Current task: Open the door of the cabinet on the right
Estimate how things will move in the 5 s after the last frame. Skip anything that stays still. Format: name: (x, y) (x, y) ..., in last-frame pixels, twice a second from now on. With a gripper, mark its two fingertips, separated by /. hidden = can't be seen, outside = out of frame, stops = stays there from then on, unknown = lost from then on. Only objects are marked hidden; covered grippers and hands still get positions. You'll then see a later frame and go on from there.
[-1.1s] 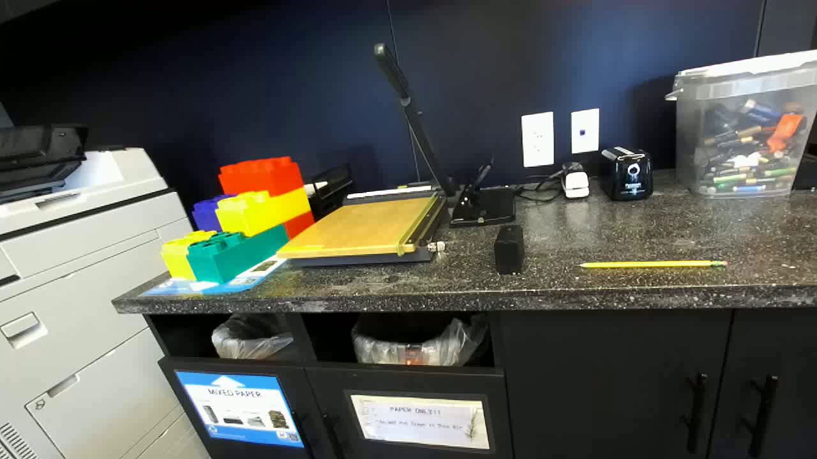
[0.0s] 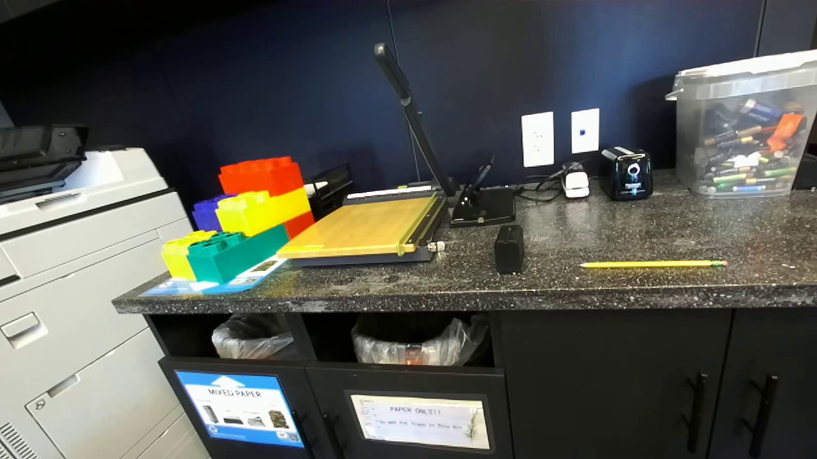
black cabinet door: (771, 385) (771, 385) (771, 385) (771, 385) (771, 385) (771, 385) (771, 385) (772, 386) (783, 393) (799, 407) (801, 409)
robot gripper: outside outside outside outside (746, 425)/(798, 431) (748, 422)/(789, 427) (751, 419)/(779, 422) (757, 419)/(774, 420) (771, 427)/(786, 428) outside outside

